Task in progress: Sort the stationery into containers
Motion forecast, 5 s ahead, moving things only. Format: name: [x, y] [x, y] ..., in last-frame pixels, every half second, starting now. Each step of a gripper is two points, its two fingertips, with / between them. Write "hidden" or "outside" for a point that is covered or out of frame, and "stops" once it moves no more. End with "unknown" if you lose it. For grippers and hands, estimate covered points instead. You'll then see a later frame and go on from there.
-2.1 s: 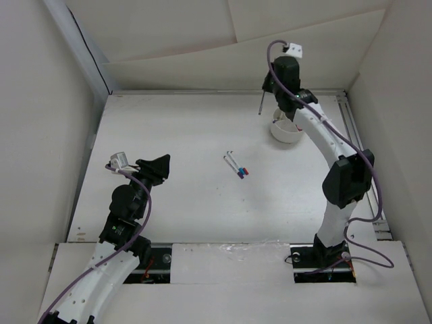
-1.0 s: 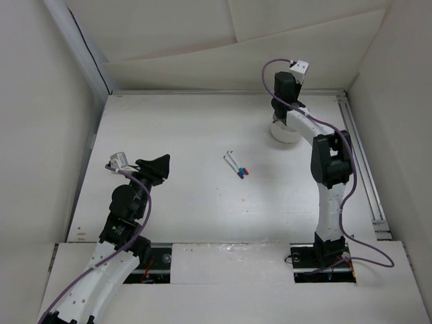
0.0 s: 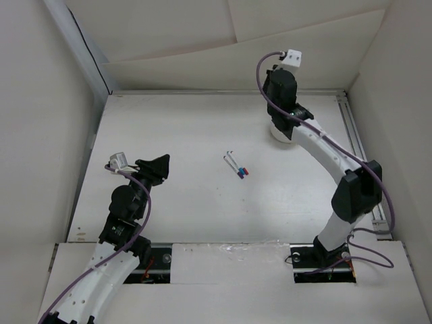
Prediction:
purple-capped white marker: [234, 167] [234, 167] [234, 167] [234, 167] [233, 168] [230, 168] [235, 159] [271, 119] hidden hidden hidden
right gripper: [267, 92]/[281, 94] [218, 167]/[230, 166] [220, 170]/[231, 168] [223, 163]/[232, 162] [224, 163]/[231, 161] [225, 162]/[230, 161] [231, 153]/[235, 152] [271, 110]/[275, 111] [285, 101]/[289, 102] [289, 102]/[293, 102] [287, 104]/[291, 105]

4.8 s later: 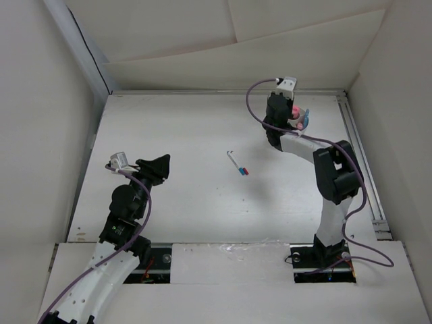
right gripper: [287, 103]/[291, 104] [286, 106]/[290, 106] [282, 106]/[290, 107] [272, 103]/[283, 105] [241, 134]/[252, 134] [227, 167]/[237, 166] [226, 161]/[236, 160] [229, 161]/[237, 159] [224, 161]/[233, 160] [222, 160]/[230, 159] [223, 159]/[229, 158]

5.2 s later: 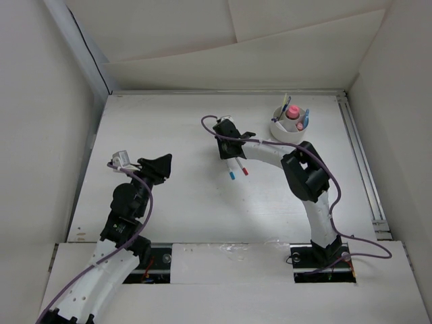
blue-capped white marker: [229, 166] [236, 153] hidden hidden hidden [282, 115] [284, 116] [286, 117] [286, 119] [281, 126] [281, 126]
right gripper: [224, 159]/[229, 158] [240, 136]/[244, 136] [277, 100]/[281, 100] [288, 97]/[292, 98] [285, 100]/[289, 100] [281, 102]/[285, 103] [284, 102]/[288, 102] [285, 103]/[289, 104] [285, 104]/[290, 106] [277, 103]/[288, 106] [254, 110]/[269, 112]

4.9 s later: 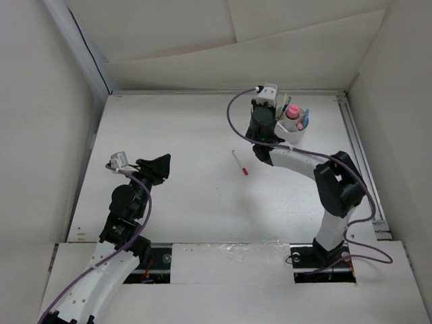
red-capped white marker: [240, 163] [240, 163] [240, 163] [240, 163] [240, 163] [240, 163] [238, 163] [256, 137] [283, 109] [290, 108] [286, 116]
right gripper: [257, 103]/[272, 105] [242, 147]/[255, 147] [227, 164]/[240, 162] [228, 163]/[241, 161] [229, 156]/[240, 155] [231, 155]/[238, 155] [233, 155]/[238, 154] [253, 128]/[257, 128] [283, 100]/[287, 101] [290, 97]/[294, 98] [286, 102]/[290, 103]

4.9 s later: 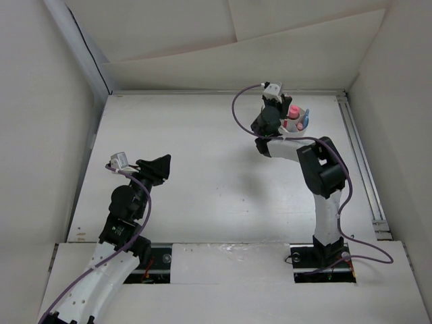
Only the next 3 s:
red-capped white marker: [286, 115] [287, 118] [287, 119] [285, 123] stops
right gripper: [286, 102]/[290, 103] [286, 105]/[290, 105] [286, 107]/[290, 108] [279, 106]/[291, 111] [247, 98]/[281, 103] [223, 155]/[246, 154] [221, 206]/[238, 201]

